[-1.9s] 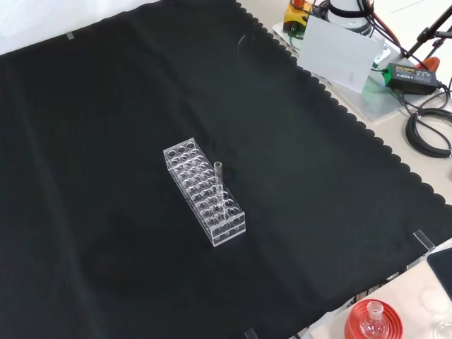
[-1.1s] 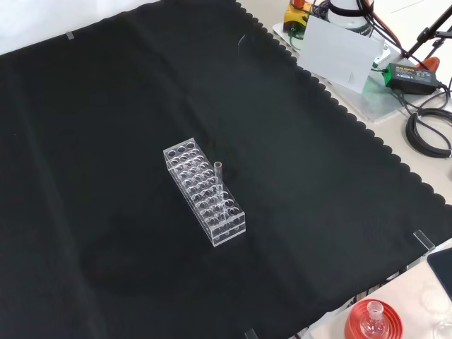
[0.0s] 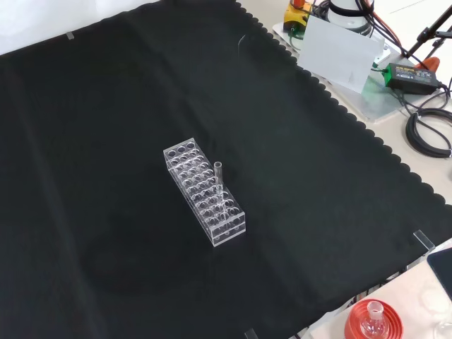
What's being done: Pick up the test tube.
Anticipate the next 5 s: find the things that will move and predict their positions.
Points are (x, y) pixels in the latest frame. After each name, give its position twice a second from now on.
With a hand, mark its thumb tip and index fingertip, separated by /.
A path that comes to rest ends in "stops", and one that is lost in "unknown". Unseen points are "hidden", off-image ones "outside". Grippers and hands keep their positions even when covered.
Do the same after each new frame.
white and black robot hand: outside outside outside outside outside (210, 45)/(167, 61) (211, 61)/(167, 78) (210, 92)/(167, 111) (206, 116)/(162, 137) (212, 136)/(169, 158) (225, 148)/(182, 170)

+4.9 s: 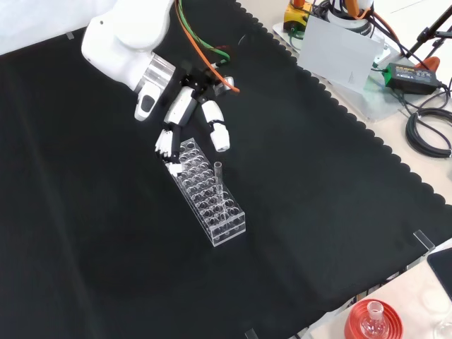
white and black robot hand: (222, 148)/(179, 170) (237, 149)/(195, 171) (237, 154)/(197, 173) (237, 159)/(199, 174) (237, 163)/(202, 176) (238, 165)/(206, 175) (239, 166)/(210, 174) (233, 171)/(213, 176) (228, 174)/(216, 178) stops

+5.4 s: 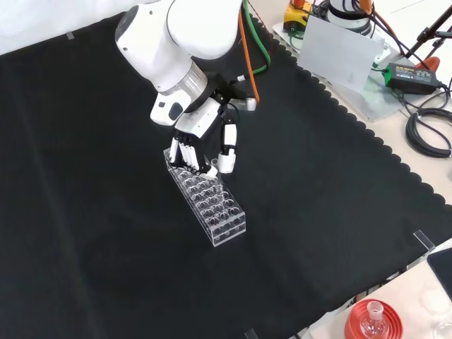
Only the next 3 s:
clear glass test tube: (218, 188) (217, 182) (215, 175) (214, 168) (211, 165) (208, 156) (206, 145)
white and black robot hand: (225, 170)/(214, 174) (223, 165)/(212, 168) (220, 157)/(210, 161) (219, 152)/(209, 155) (216, 149)/(206, 152) (214, 141)/(204, 143) (213, 129)/(203, 131)

